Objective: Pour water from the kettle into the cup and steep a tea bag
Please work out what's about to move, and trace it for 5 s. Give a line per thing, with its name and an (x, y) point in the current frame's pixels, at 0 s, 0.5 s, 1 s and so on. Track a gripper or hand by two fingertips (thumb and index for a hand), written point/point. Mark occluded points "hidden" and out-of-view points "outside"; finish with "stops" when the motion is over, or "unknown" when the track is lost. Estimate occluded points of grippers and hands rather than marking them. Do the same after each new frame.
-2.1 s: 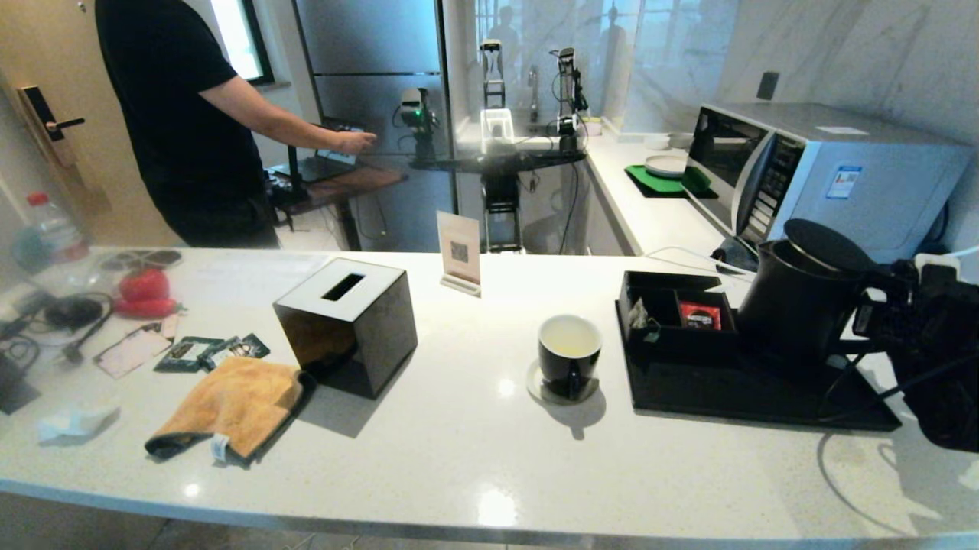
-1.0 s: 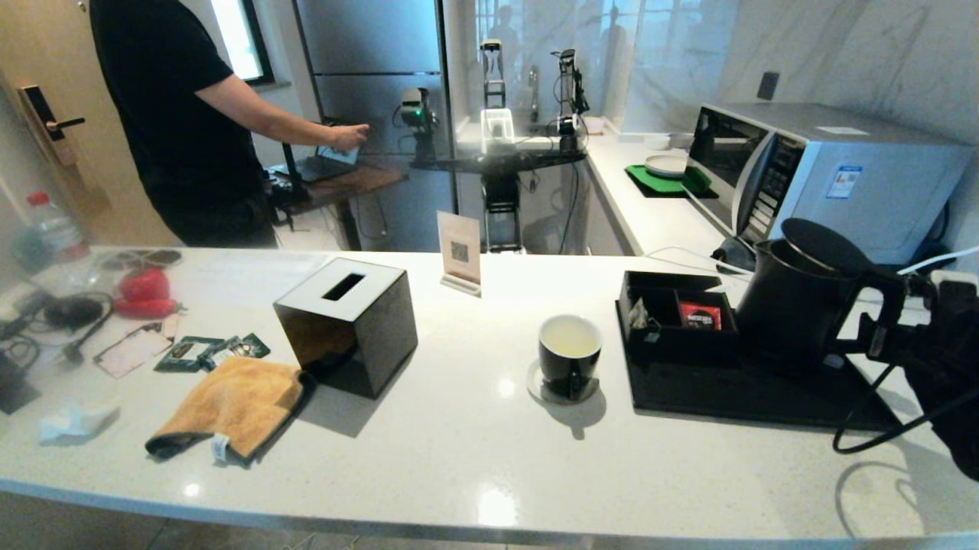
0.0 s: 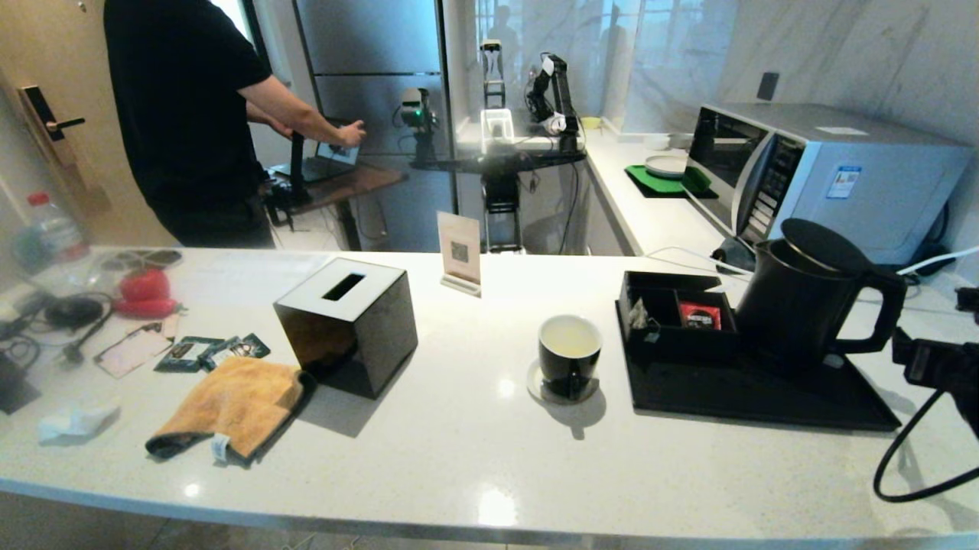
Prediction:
hand on the right: (353, 125)/(364, 122) (362, 135)/(373, 132) (368, 141)/(379, 138) (370, 141)/(381, 137) (354, 118)/(365, 114) (339, 100)/(349, 93) (346, 100)/(356, 93) (355, 105)/(366, 100) (363, 112)/(375, 107) (369, 112)/(381, 109) (373, 113)/(385, 110)
robot's right gripper: (884, 325)/outside (928, 318)/outside (965, 256)/(968, 256) (953, 176)/(956, 176) (907, 159)/(909, 159) (856, 167)/(857, 167) (823, 193)/(825, 193) (810, 209)/(811, 209) (797, 217)/(799, 217) stops

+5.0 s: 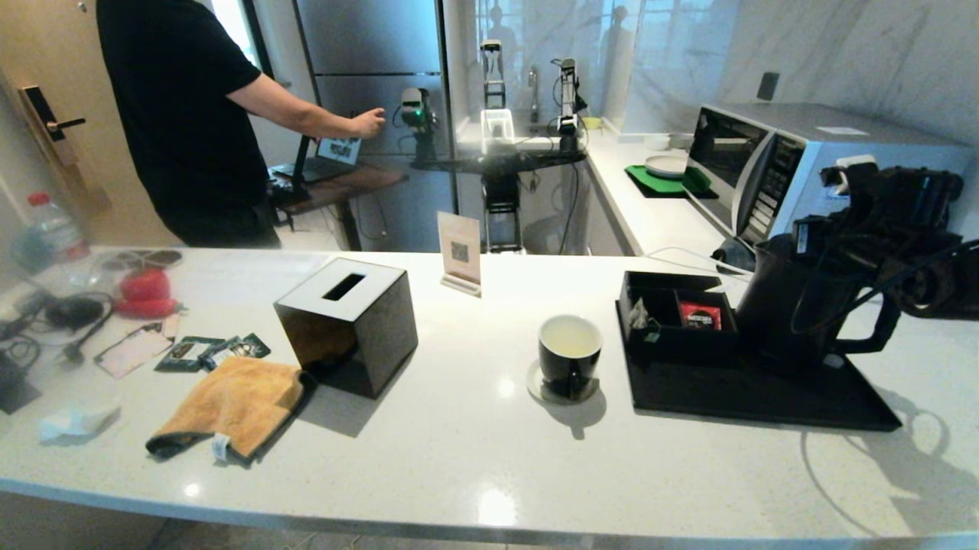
hand on the left: outside outside outside outside outside outside (281, 120)/(290, 124) (283, 123)/(289, 131) (289, 124)/(292, 136) (293, 125)/(295, 139) (300, 127)/(300, 141)
hand on the right: (373, 113)/(385, 110) (373, 114)/(385, 111) (373, 114)/(385, 111) (373, 114)/(385, 111) (367, 112)/(379, 108) (362, 110)/(373, 105) (355, 110)/(366, 104) (347, 116)/(358, 110) (341, 119)/(352, 115) (345, 125)/(356, 119) (347, 127)/(356, 121)
robot's right gripper: (797, 214)/(798, 214) (809, 200)/(811, 200) (814, 201)/(815, 201) (804, 211)/(805, 211) (794, 225)/(796, 225) (792, 228)/(793, 228) (796, 220)/(798, 220) (809, 204)/(810, 204) (823, 198)/(824, 197) (842, 202)/(844, 201) (848, 212)/(850, 212)

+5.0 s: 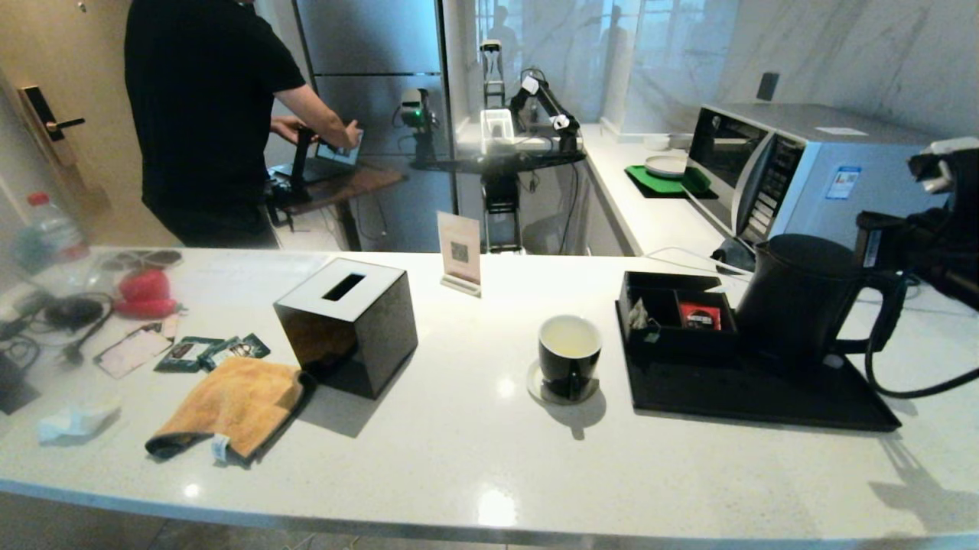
hand on the left: (300, 127)/(300, 141) (303, 131)/(303, 145) (306, 135)/(306, 148) (308, 137)/(308, 149) (302, 132)/(302, 144) (295, 127)/(295, 137) outside (294, 116)/(303, 121) (298, 117)/(307, 122) (305, 118)/(312, 124) (307, 118)/(315, 125)
hand on the right: (347, 127)/(356, 121) (349, 128)/(358, 119) (353, 132)/(362, 123) (357, 133)/(366, 125) (354, 124)/(364, 116) (348, 108)/(359, 101) (350, 106)/(363, 101) (358, 114)/(371, 111) (365, 124)/(379, 123) (372, 133)/(386, 133) (374, 136)/(388, 136)
robot's right gripper: (848, 212)/(850, 212) (786, 213)/(787, 213) (724, 246)/(725, 245) (693, 271)/(694, 270) (669, 288)/(670, 288) (663, 288)/(664, 288) (638, 291)/(656, 288) (618, 302)/(664, 294) (607, 297)/(661, 288) (601, 300)/(659, 292) (599, 302)/(658, 293)

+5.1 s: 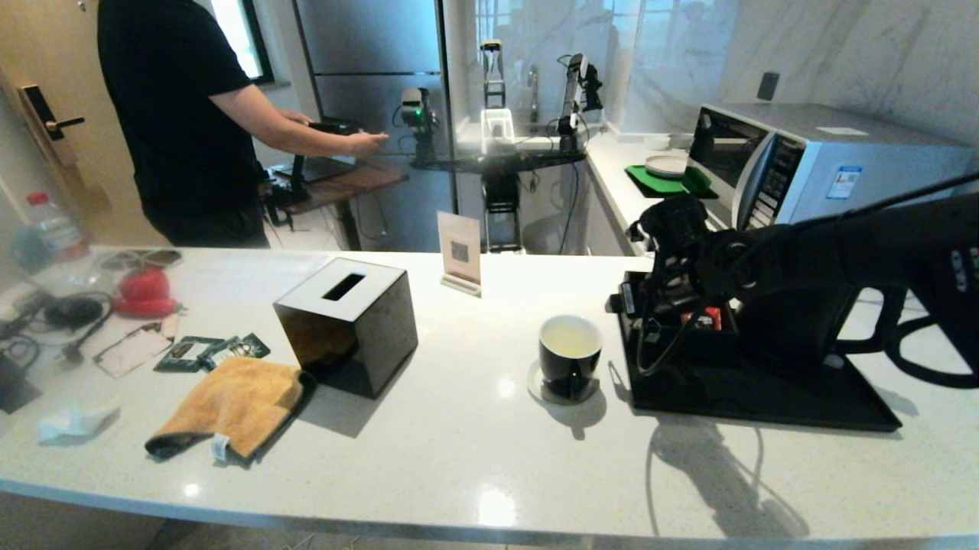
tea bag with string and green tag: (641, 318) (641, 318) (641, 318) (641, 317) (642, 310) (648, 299) (653, 287) (661, 265) (643, 240) (617, 236) (575, 240)
robot's right gripper: (599, 302)/(658, 294) (603, 305)/(658, 298) (622, 295)/(632, 294) (626, 294)/(628, 294) (626, 280)/(627, 280) (631, 262)/(633, 262) (640, 241)/(641, 241) (646, 207)/(647, 207) (630, 168)/(632, 168) (603, 153)/(605, 153) (550, 145)/(552, 145)

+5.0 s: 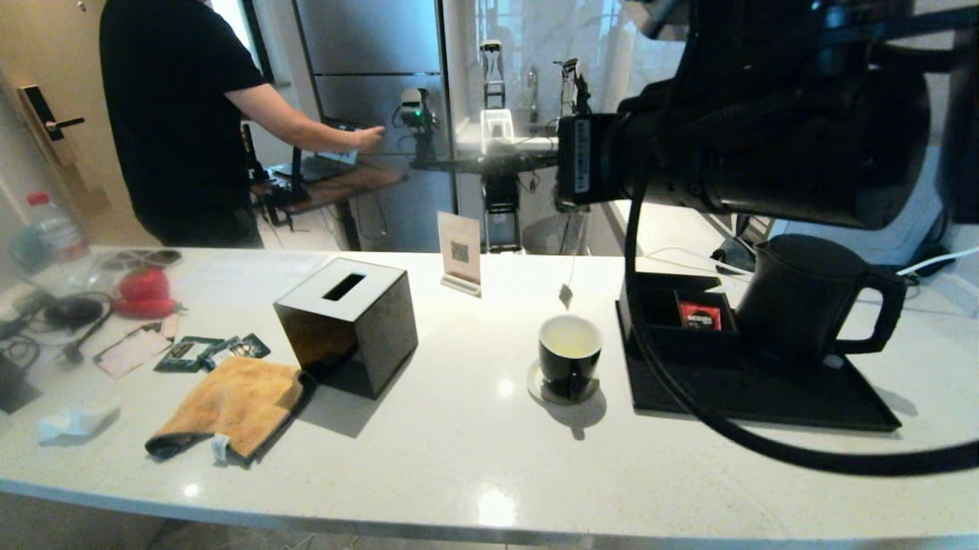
tea bag with string and green tag: (575, 240) (562, 240) (561, 243) (563, 244) (559, 238) (552, 226) (511, 206) (509, 216) stops
robot's left gripper: outside outside outside outside (78, 512)/(80, 513) (191, 361)/(192, 362) (304, 274)/(305, 275) (404, 253)/(405, 253) (431, 247)/(457, 257) (449, 244)/(498, 265) (450, 249)/(507, 273)
robot's right gripper: (550, 145)/(552, 145) (520, 129)/(523, 129) (530, 132)/(533, 131) (525, 129)/(527, 129) (520, 122)/(523, 122) (518, 107)/(521, 107) (489, 91)/(492, 91) (478, 104)/(480, 104) stops

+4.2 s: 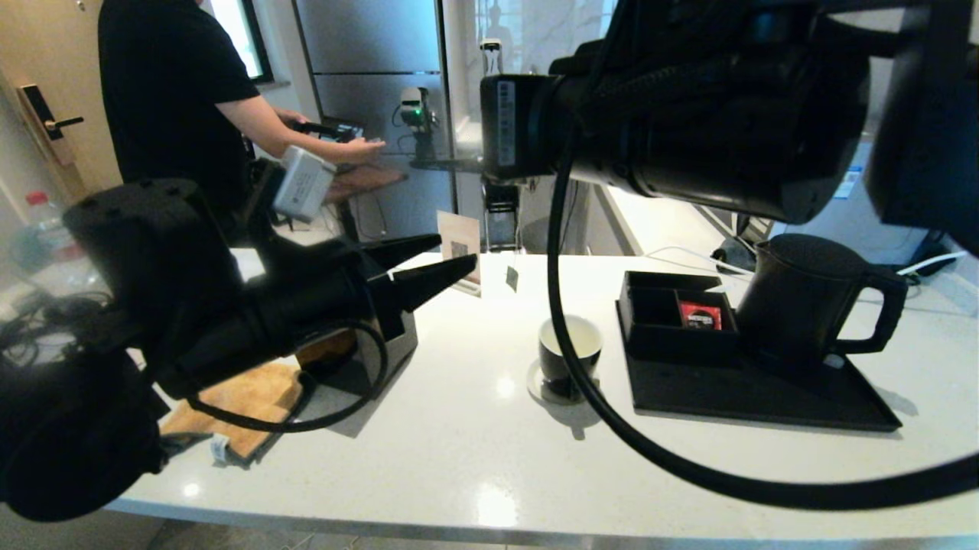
hand on the right: (370, 141)/(385, 142) (368, 137)/(382, 138) (365, 134)/(379, 134) (362, 131)/(376, 130) (358, 129)/(372, 128) (355, 129)/(369, 128) (358, 131)/(372, 131) (365, 136)/(378, 136) (367, 138)/(381, 139) stops
robot's left gripper: (436, 238)/(473, 253) (448, 246)/(502, 268) (453, 248)/(511, 272) (475, 244)/(536, 270) (490, 242)/(553, 268) (497, 243)/(560, 270) (499, 245)/(562, 272) (502, 247)/(563, 274) (524, 258)/(539, 264) (529, 259)/(530, 260) (526, 259)/(527, 260)
robot's right gripper: (478, 106)/(480, 106) (480, 102)/(483, 102) (480, 103)/(482, 103) (479, 106)/(481, 106) (480, 102)/(483, 102) (481, 99)/(483, 99) (481, 102)/(483, 102) (480, 106)/(482, 106) (478, 112)/(481, 112) (478, 113)/(481, 113) (487, 126)/(490, 126)

